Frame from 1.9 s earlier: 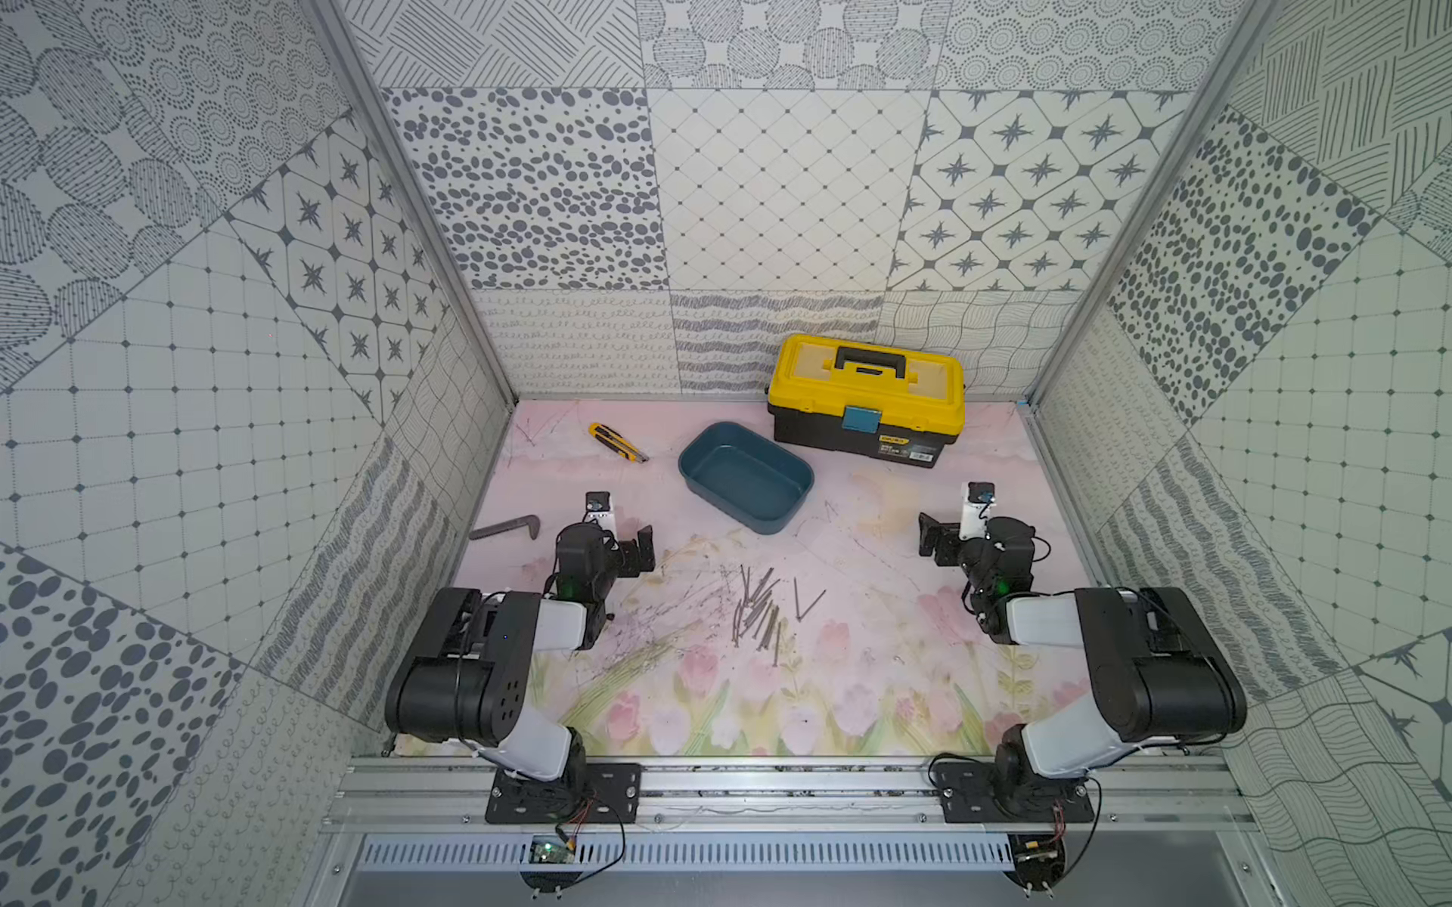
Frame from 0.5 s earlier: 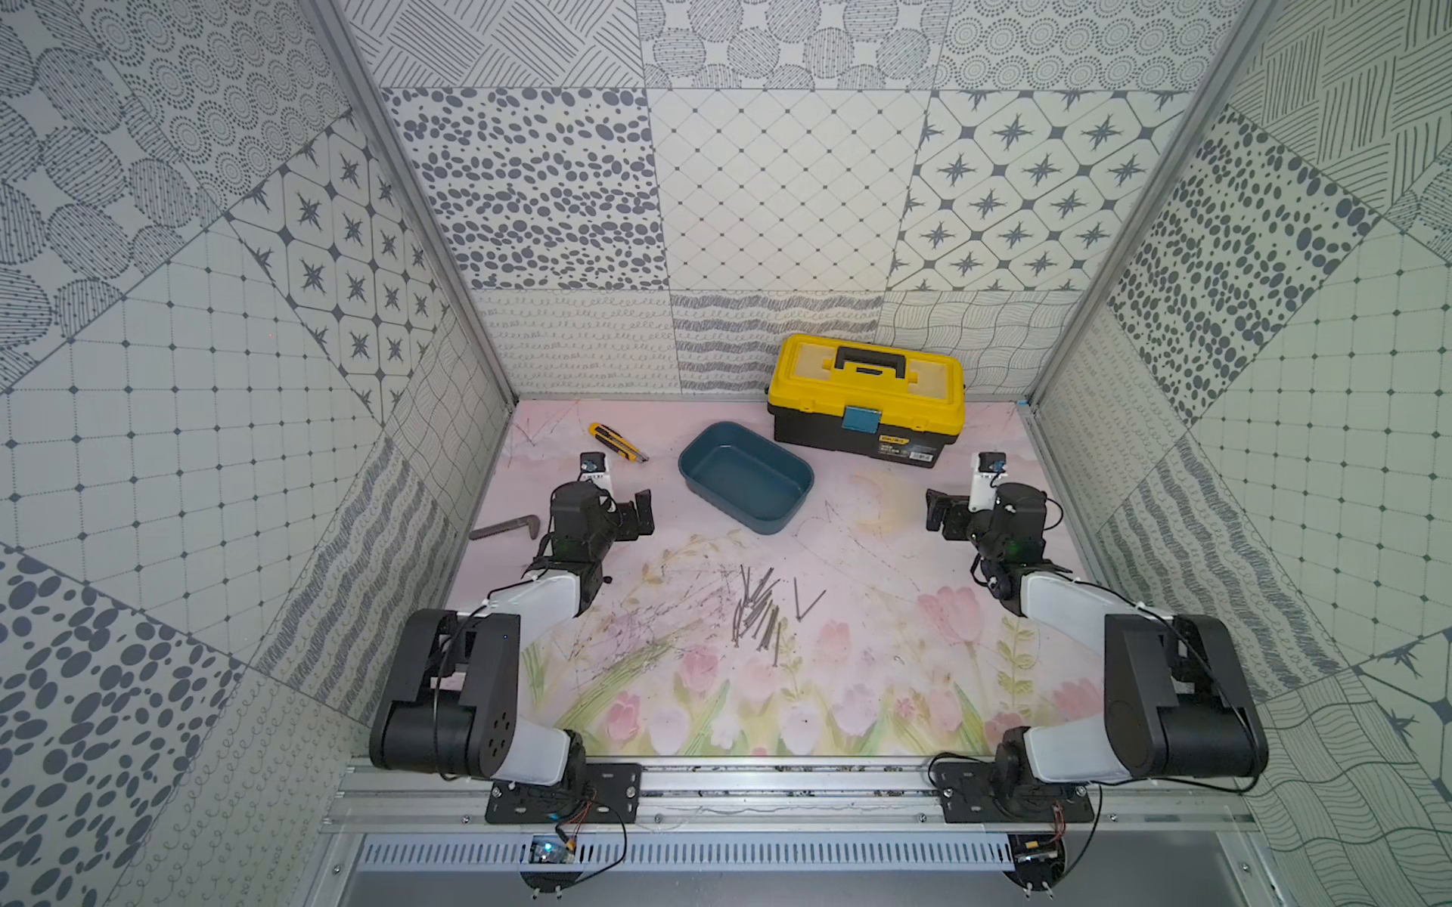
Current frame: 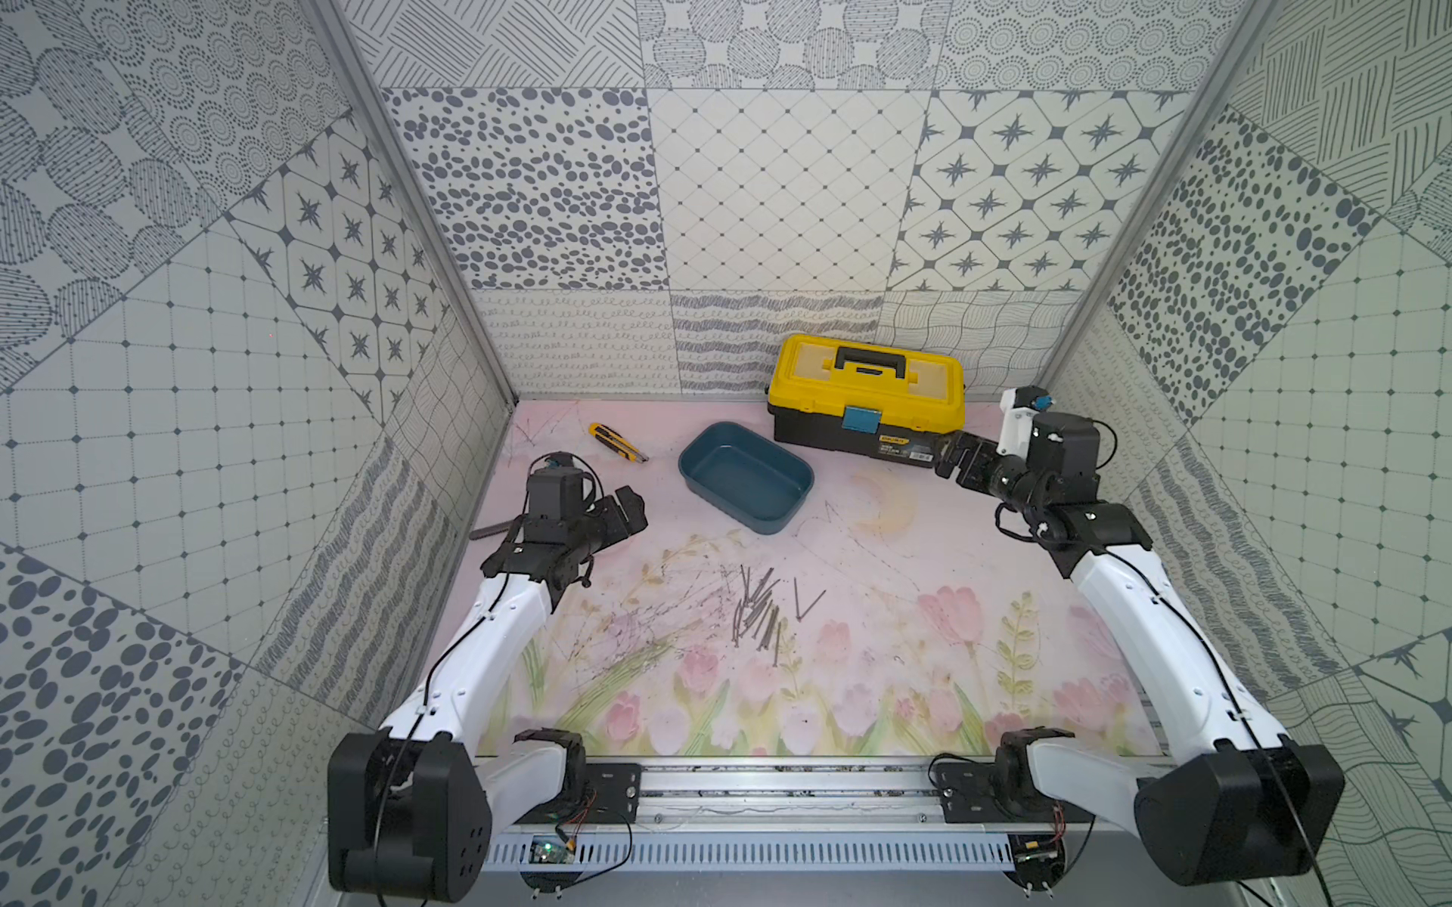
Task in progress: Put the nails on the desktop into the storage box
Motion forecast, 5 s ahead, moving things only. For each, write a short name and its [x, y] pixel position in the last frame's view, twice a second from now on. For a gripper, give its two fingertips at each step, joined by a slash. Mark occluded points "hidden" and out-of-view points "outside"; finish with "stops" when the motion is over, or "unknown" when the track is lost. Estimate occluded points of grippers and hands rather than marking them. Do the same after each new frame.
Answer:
teal plastic storage box: [746, 476] [746, 476] [746, 476] [746, 476] [750, 481] [760, 492] [769, 503] [808, 499] stops
left gripper: [631, 488]/[647, 524] [667, 524]/[658, 551] [678, 546]/[662, 571] [680, 551]/[664, 573] [681, 554]/[665, 573] [683, 555]/[667, 572] [685, 556]/[669, 571] [692, 551]/[678, 567] [704, 555]/[691, 573] [724, 570]/[714, 587] [737, 585]/[731, 601]
right gripper: [946, 438]/[935, 472] [871, 429]/[860, 456] [812, 456]/[805, 483] [799, 477]/[808, 504] [797, 491]/[815, 515] [812, 494]/[827, 510] [826, 497]/[839, 506] [867, 490]/[880, 497] [852, 486]/[879, 492] [830, 540]/[857, 542] [806, 586]/[833, 586]

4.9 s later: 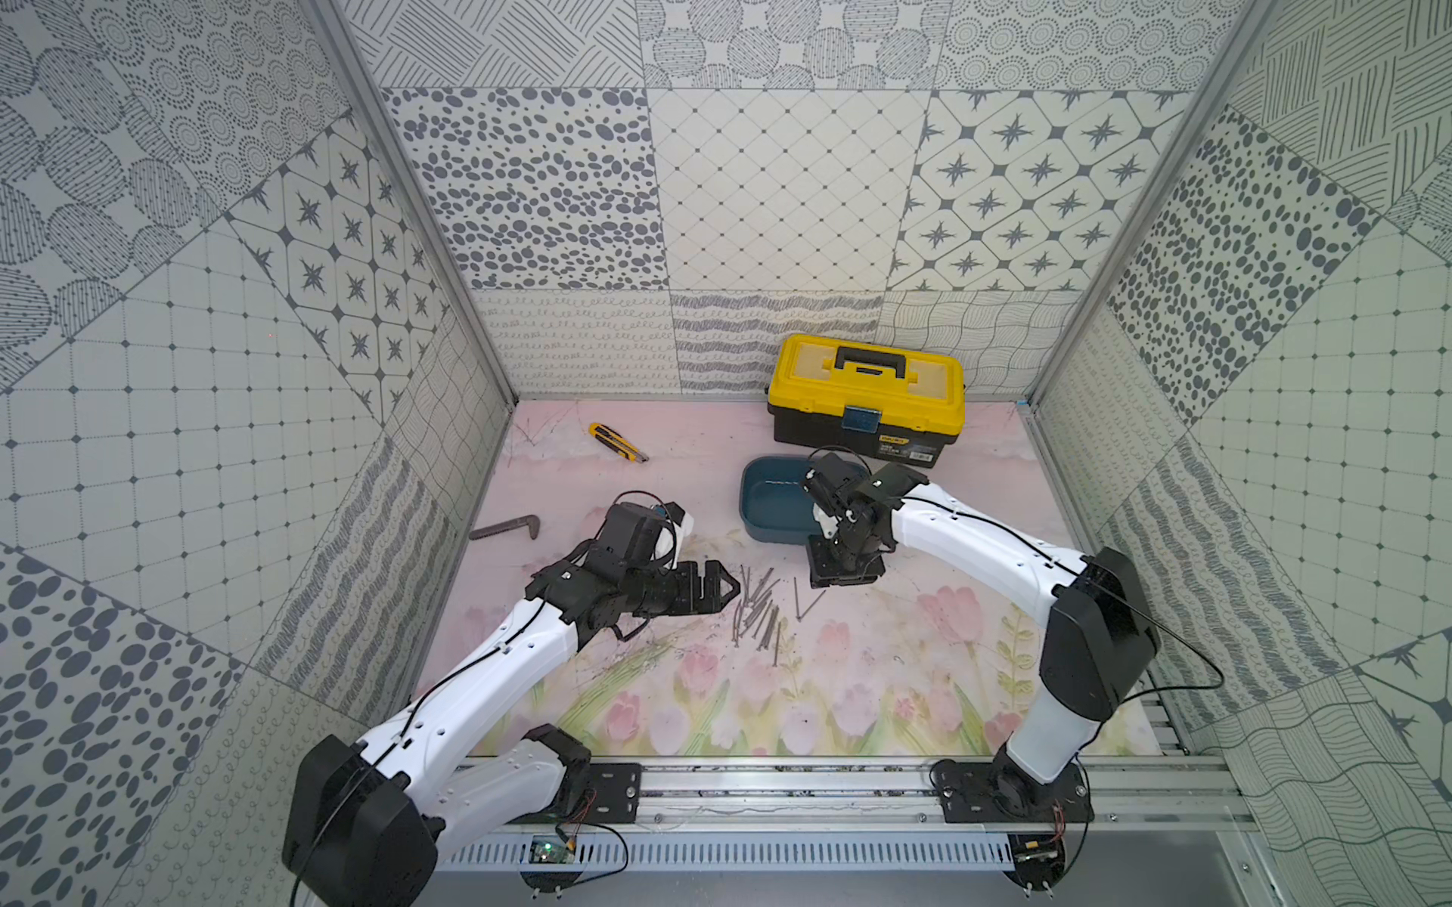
thin steel nail: [796, 599] [796, 599] [796, 599] [796, 599] [796, 599] [798, 599] [803, 592] [808, 565] [817, 508] stops
left gripper: [740, 583]/[733, 599] [728, 594]/[721, 610] [721, 596]/[714, 614] [721, 602]/[714, 618] [731, 605]/[724, 619] [731, 605]/[725, 620] [731, 605]/[724, 621] [735, 599]/[728, 614] [760, 569]/[753, 583] [794, 512]/[785, 524] [805, 500]/[795, 517]
right gripper: [812, 583]/[839, 583] [780, 601]/[808, 599] [782, 607]/[808, 604] [785, 610]/[806, 607] [790, 608]/[802, 608] [793, 608]/[802, 608] [799, 599]/[808, 599] [803, 576]/[812, 576] [814, 519]/[819, 526] [810, 512]/[812, 519] [806, 514]/[808, 521]

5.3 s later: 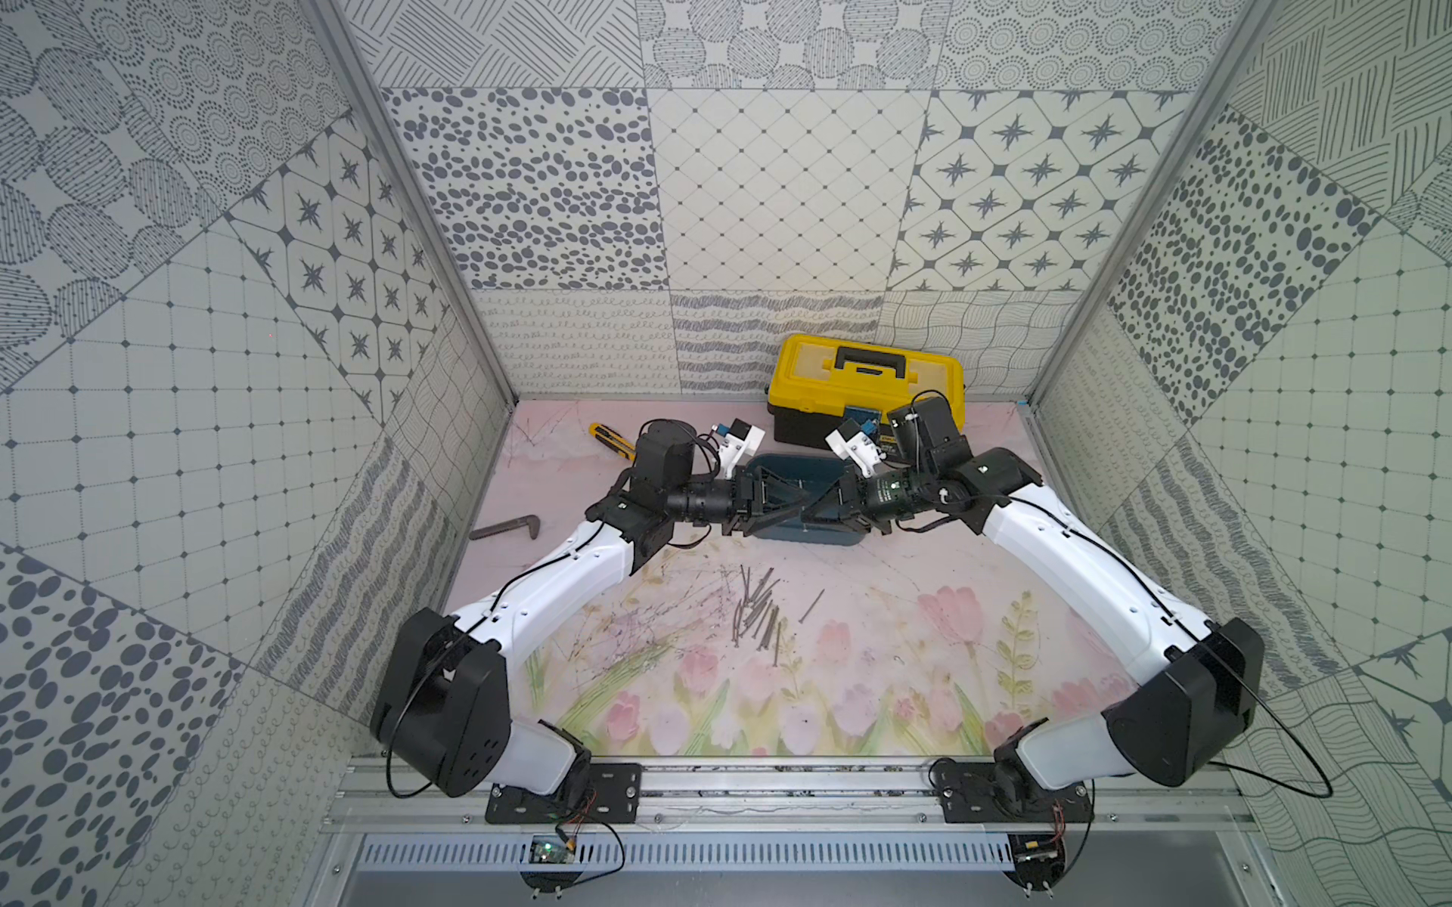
thin steel nail: [805, 506] [796, 510] [796, 510] [798, 491] [791, 478] [779, 488] [768, 507] stops
left gripper: [812, 492]/[801, 512] [812, 492]/[801, 510] [801, 497]/[796, 503] [801, 472]/[796, 479] [793, 461]/[787, 466] [783, 474]/[776, 477] [773, 496]/[766, 498] [770, 501]/[760, 504] [774, 497]/[752, 501] [774, 481]/[744, 486] [767, 515]/[742, 526]
right gripper: [803, 515]/[805, 522] [794, 519]/[796, 526] [794, 519]/[799, 526] [817, 498]/[840, 515] [830, 496]/[856, 514] [838, 495]/[862, 514] [840, 495]/[863, 515] [835, 506]/[860, 525] [836, 507]/[860, 527] [847, 503]/[868, 525] [853, 532]/[877, 555]

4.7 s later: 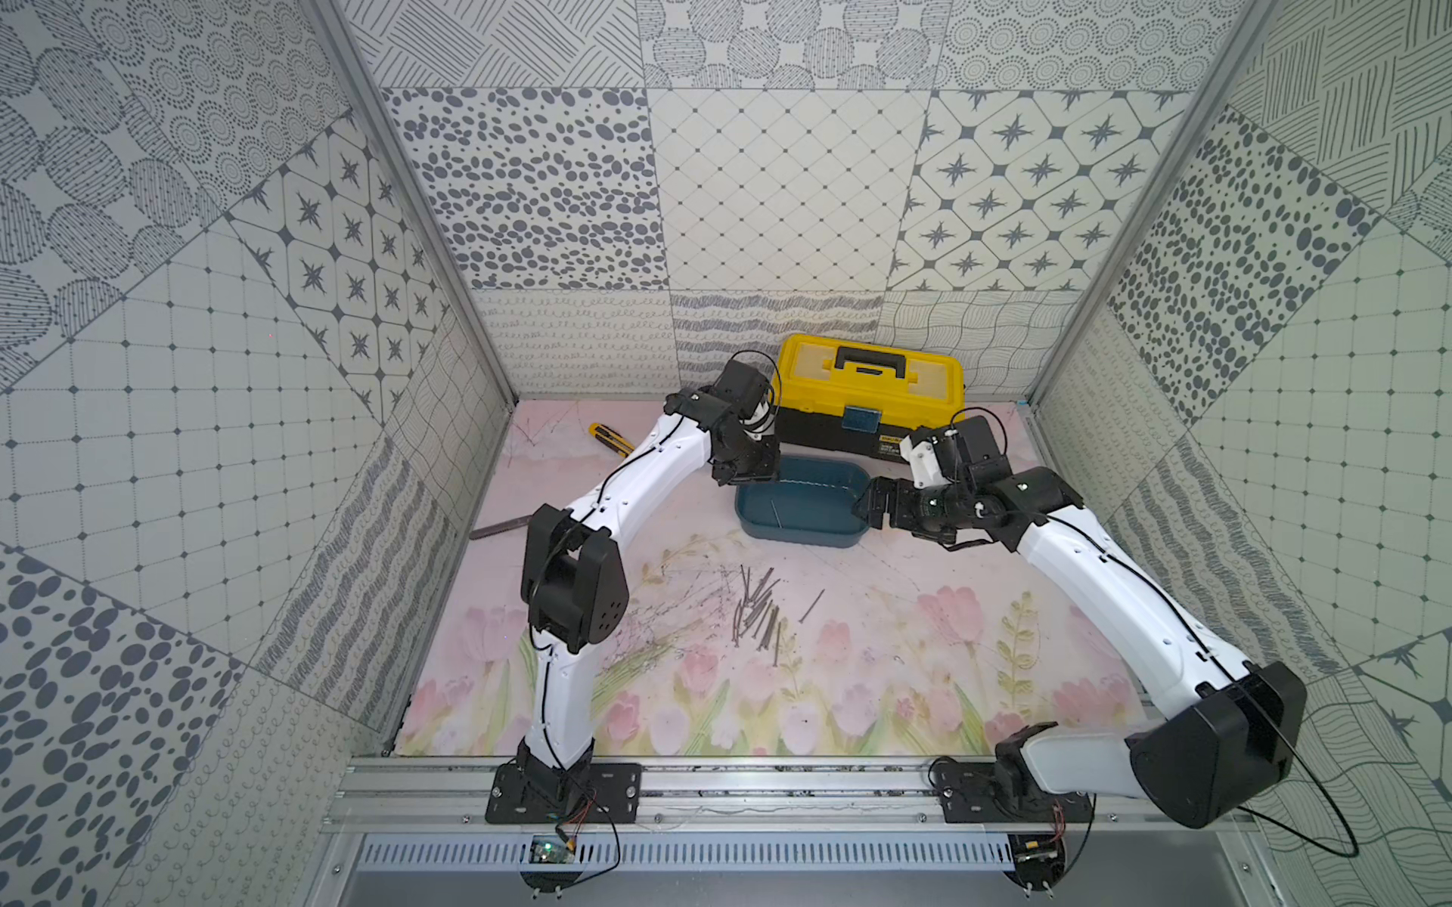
left gripper: [771, 478]/[740, 485] [764, 539]/[743, 553] [756, 590]/[744, 611] [748, 602]/[734, 625] [743, 596]/[730, 621] stops
right gripper: [855, 503]/[874, 528] [852, 551]/[880, 572] [840, 593]/[875, 610] [805, 605]/[836, 618] [803, 601]/[832, 612] [800, 599]/[828, 609] [798, 597]/[824, 607] [795, 598]/[821, 607] [792, 603]/[819, 612] [794, 613]/[819, 621] [797, 621]/[818, 627]

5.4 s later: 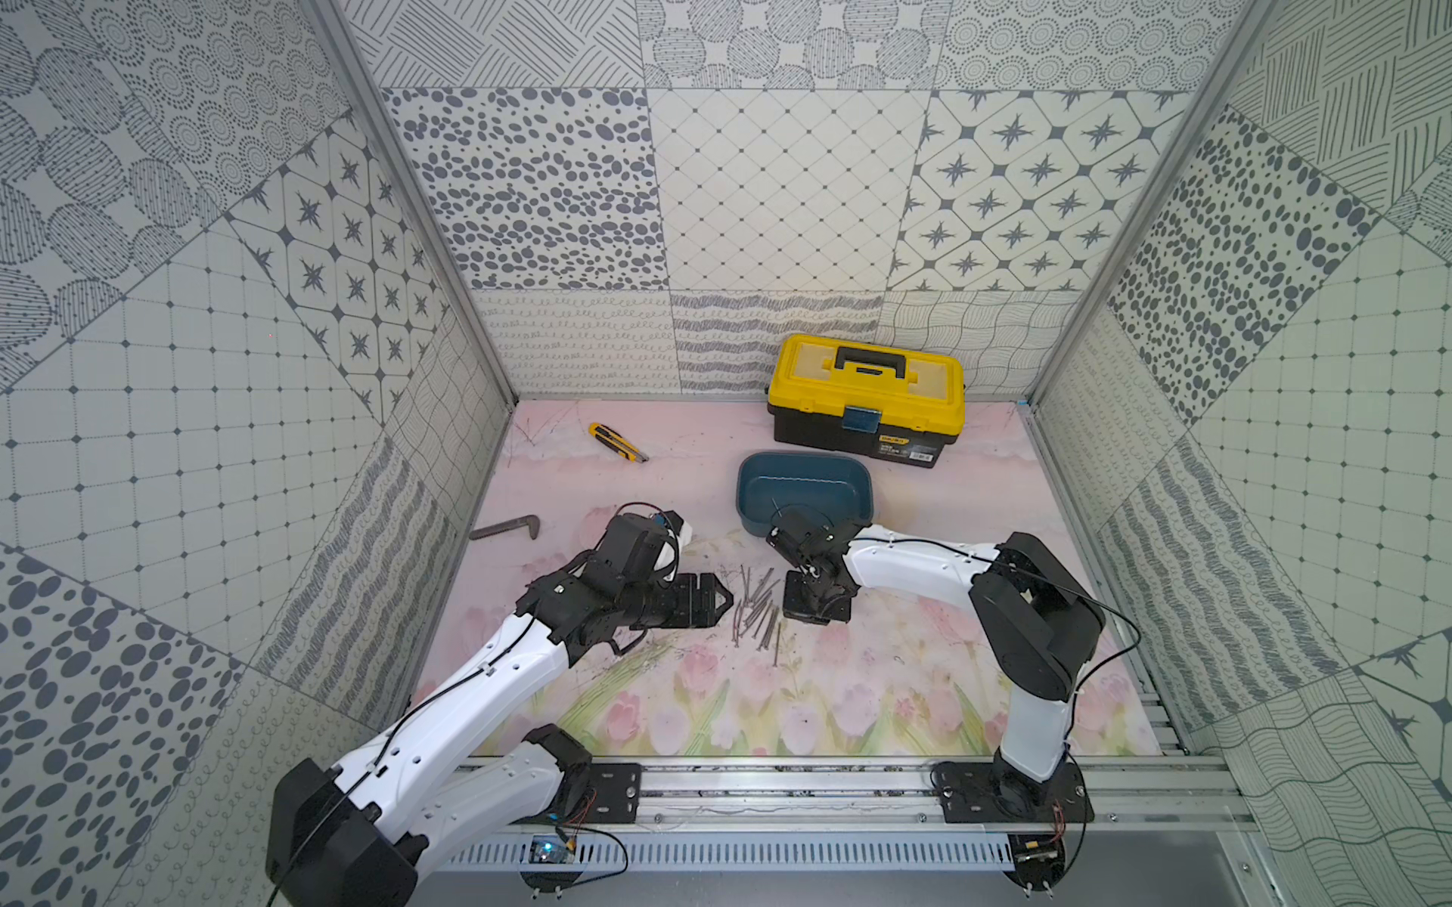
thin steel nail: [808, 605] [809, 596] [815, 562] [809, 536] [796, 526] [792, 522] [790, 521] [788, 507] [789, 487] [787, 489] [787, 502]
left gripper: [733, 594]/[721, 617] [742, 589]/[730, 610] [769, 554]/[753, 570] [798, 517]/[779, 537] [810, 501]/[793, 527] [803, 502]/[792, 519] [794, 502]/[790, 511] [794, 488]/[788, 494] [794, 466]/[787, 472] [789, 471]/[783, 475] [789, 488]/[783, 491]
right gripper: [801, 619]/[812, 621] [804, 608]/[812, 612] [812, 576]/[818, 582] [808, 551]/[812, 558] [795, 539]/[800, 546] [789, 535]/[794, 542] [786, 533]/[798, 544] [795, 521]/[820, 538] [817, 507]/[845, 527] stops

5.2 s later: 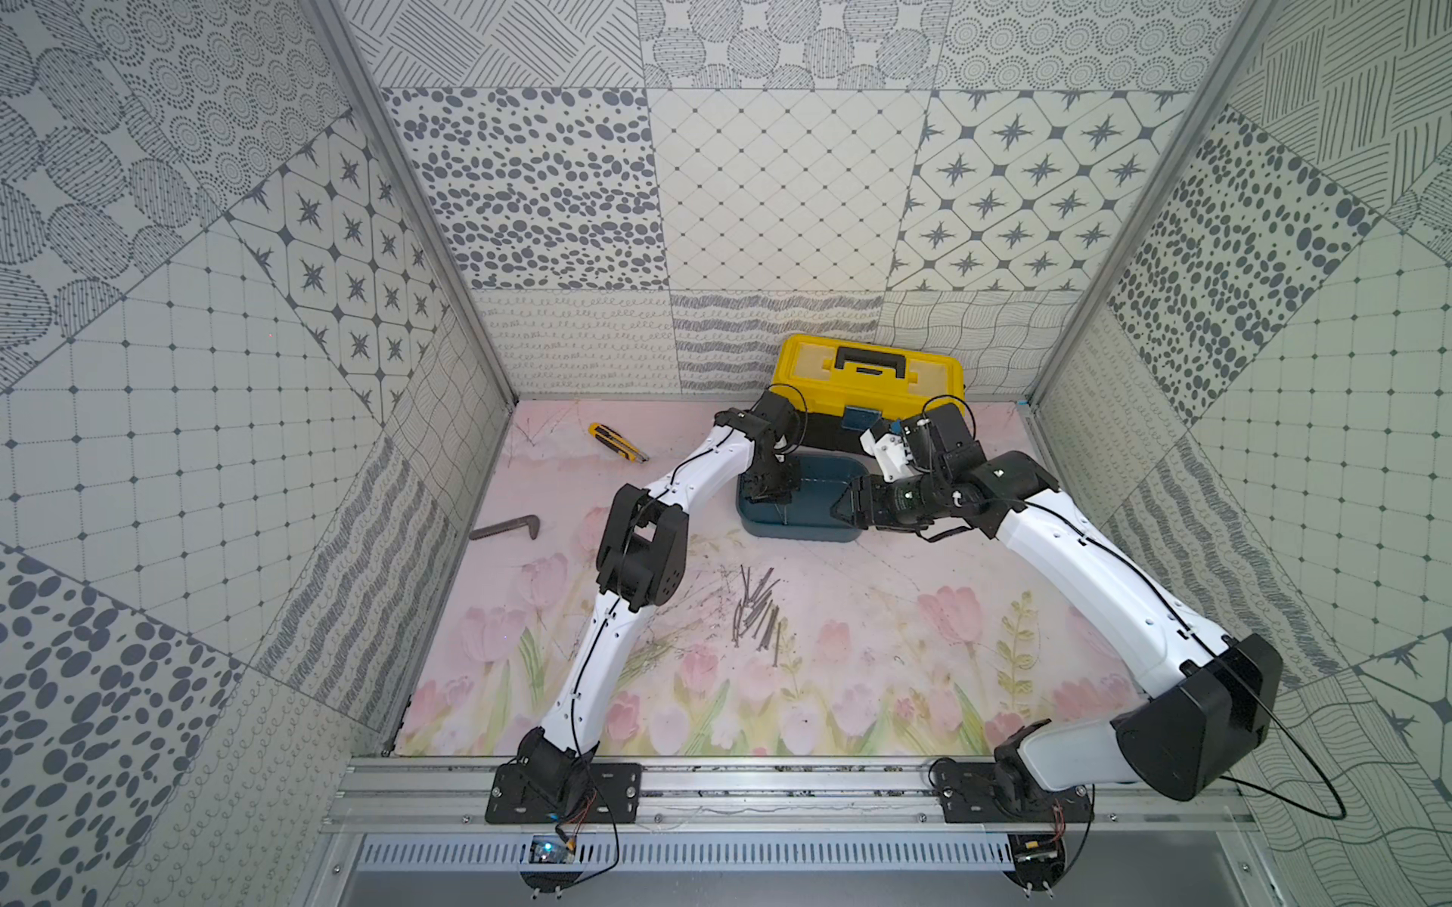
left gripper: [789, 494]/[783, 497] [792, 499]/[781, 502] [792, 499]/[771, 503] [771, 488]/[744, 497] [758, 603]/[728, 608] [789, 666]/[754, 666] [805, 694]/[769, 694] [802, 683]/[771, 683] [803, 675]/[775, 675] stops
right gripper: [830, 506]/[855, 526] [835, 506]/[860, 526] [837, 506]/[862, 526] [842, 515]/[864, 535] [844, 540]/[864, 556] [868, 570]/[890, 591] [885, 587]/[910, 612] stops

